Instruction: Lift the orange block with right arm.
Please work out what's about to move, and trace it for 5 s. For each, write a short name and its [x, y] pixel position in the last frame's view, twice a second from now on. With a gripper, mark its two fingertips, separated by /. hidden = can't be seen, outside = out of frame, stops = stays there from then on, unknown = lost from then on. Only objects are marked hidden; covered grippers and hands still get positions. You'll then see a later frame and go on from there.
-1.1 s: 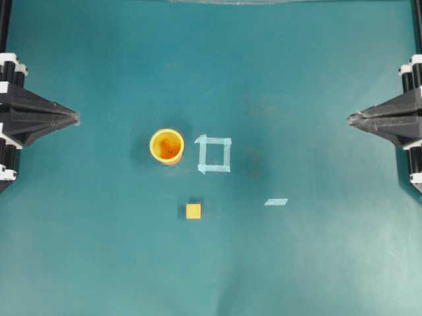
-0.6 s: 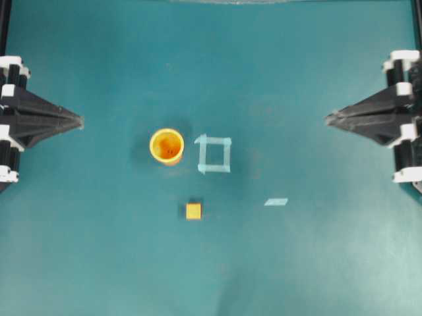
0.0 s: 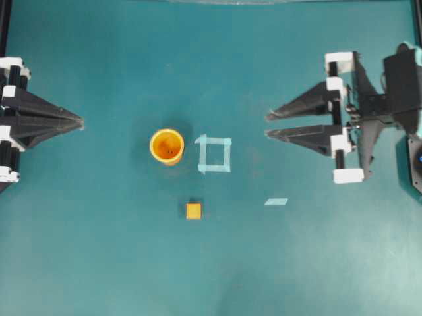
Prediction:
orange block: [193, 211] [193, 211] [193, 211] [193, 211] [193, 211] [193, 211] [193, 211] [191, 212] [188, 210] [184, 206] [178, 202]
robot's right gripper: [274, 145]/[272, 106] [225, 168]/[223, 114] [199, 208]/[197, 159] [196, 228]/[193, 183] [189, 238]/[187, 196] [192, 238]/[190, 197] [194, 237]/[192, 198] [193, 229]/[192, 200] [189, 228]/[188, 198] [188, 226]/[186, 193] [178, 223]/[176, 188]

